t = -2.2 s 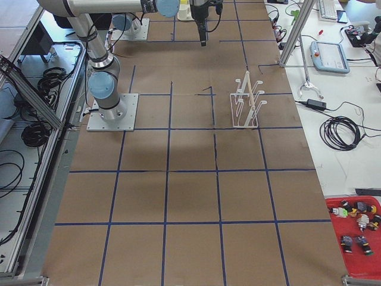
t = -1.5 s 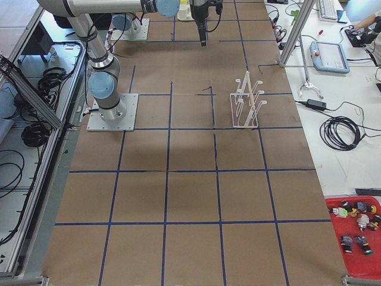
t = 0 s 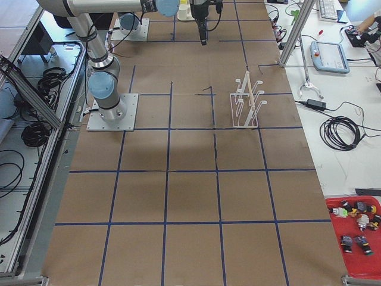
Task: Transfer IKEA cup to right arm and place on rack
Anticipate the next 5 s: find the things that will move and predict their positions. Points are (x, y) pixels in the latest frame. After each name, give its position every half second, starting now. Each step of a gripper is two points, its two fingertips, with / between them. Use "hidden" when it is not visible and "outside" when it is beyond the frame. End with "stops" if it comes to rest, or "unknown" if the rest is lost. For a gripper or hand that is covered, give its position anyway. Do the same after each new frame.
robot's left gripper: outside outside outside (202, 3)/(202, 10) (201, 9)/(202, 15) (202, 9)/(202, 16) (202, 12)/(202, 14) (202, 6)/(202, 6) outside outside outside
robot's right gripper: (203, 34)/(204, 45) (203, 33)/(205, 45) (204, 33)/(205, 45) (204, 34)/(204, 45) (203, 34)/(205, 46) (211, 34)/(211, 45) (225, 29)/(222, 42) (231, 24)/(226, 40) (231, 20)/(224, 37) (229, 8)/(223, 27) (226, 8)/(219, 26)

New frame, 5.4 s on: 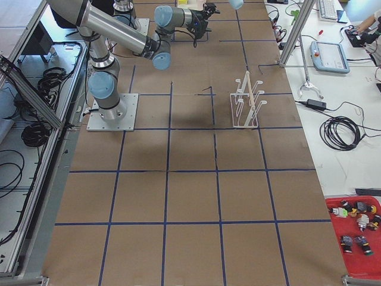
light blue cup: (235, 1) (227, 8) (220, 12) (216, 15) (211, 18) (211, 18) stops
robot's left gripper: outside (226, 2)/(226, 2) (213, 13)/(213, 13) (208, 14)/(208, 14) (206, 14)/(206, 14) (207, 14)/(206, 14) (207, 14)/(206, 14) (207, 14)/(206, 14) (206, 14)/(206, 13) (208, 13)/(204, 11) (210, 11)/(202, 7)
robot's right gripper: (220, 14)/(212, 29) (216, 17)/(207, 32) (212, 14)/(203, 28) (213, 14)/(204, 28) (217, 15)/(207, 29) (218, 16)/(209, 30) (219, 15)/(209, 28) (220, 13)/(211, 26) stops

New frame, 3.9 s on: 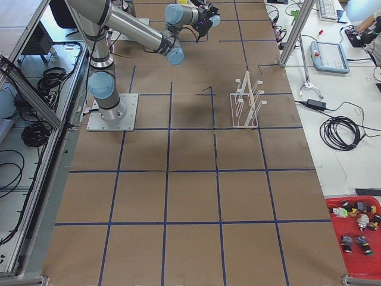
light blue cup: (213, 18) (214, 18) (214, 18) (220, 22) (234, 33) (247, 46) (260, 58) (269, 68) (270, 70) (267, 74) (264, 78)
robot's left gripper: (206, 14)/(206, 14) (208, 13)/(205, 12) (209, 12)/(202, 8) (213, 3)/outside outside outside outside stops
robot's right gripper: (220, 14)/(212, 26) (220, 15)/(213, 25) (220, 15)/(213, 24) (226, 18)/(220, 29) (242, 30)/(239, 43) (259, 44)/(257, 56) (268, 55)/(269, 66) (274, 63)/(275, 73) (276, 66)/(277, 76) (272, 68)/(273, 78) (268, 72)/(269, 82)

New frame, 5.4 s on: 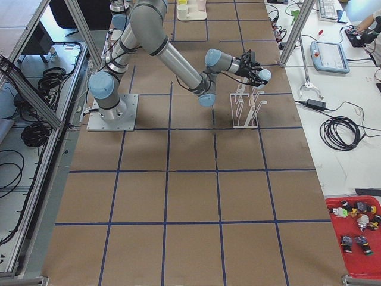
light blue cup: (263, 79) (259, 85) (258, 88) stops
robot's left gripper: outside outside outside outside outside outside outside/(181, 4) (183, 10)/(183, 16) (183, 11)/(183, 17) (184, 11)/(184, 14) (188, 5)/(188, 5)
robot's right gripper: (267, 73)/(268, 83) (267, 67)/(268, 81) (267, 57)/(269, 71) (262, 26)/(265, 41) (244, 6)/(246, 24) (232, 1)/(230, 21) (224, 2)/(220, 22) stops

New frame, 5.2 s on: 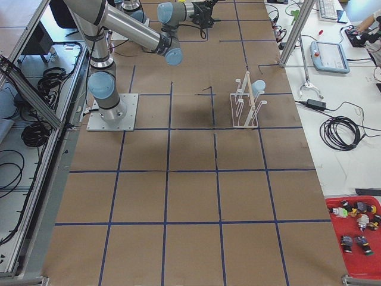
cream white cup: hidden hidden hidden hidden (238, 2) (228, 9) (224, 11) stops
robot's left gripper: outside outside outside outside outside/(235, 0) (223, 9)/(223, 9) (219, 11)/(219, 11) stops
robot's right gripper: (225, 1)/(221, 20) outside/(222, 17) outside/(222, 18) (226, 0)/(222, 18) (225, 2)/(220, 20) (222, 8)/(216, 25) (219, 19)/(211, 34) (219, 10)/(210, 24) (223, 7)/(214, 22) (228, 8)/(219, 23) (231, 9)/(222, 23)

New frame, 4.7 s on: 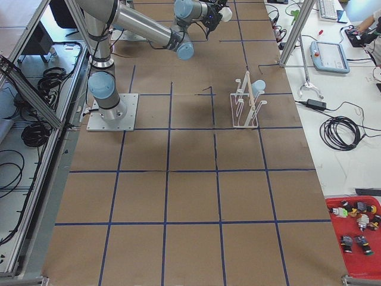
cream white cup: (224, 12) (225, 13) (226, 13) (226, 13) (226, 13) (226, 13) (232, 18) (243, 30) (255, 42) (265, 61) (272, 82)
robot's left gripper: (218, 11)/(218, 11) (219, 11)/(218, 11) (219, 11)/(218, 11) (219, 10)/(219, 10) (220, 10)/(218, 10) (223, 6)/(215, 6) outside outside outside outside outside
robot's right gripper: (229, 8)/(220, 23) (231, 9)/(222, 23) (231, 9)/(223, 22) (231, 9)/(224, 20) (230, 9)/(224, 19) (230, 8)/(224, 19) (234, 9)/(228, 20) (249, 16)/(244, 29) (260, 33)/(258, 46) (268, 52)/(269, 64) (276, 75)/(278, 85)

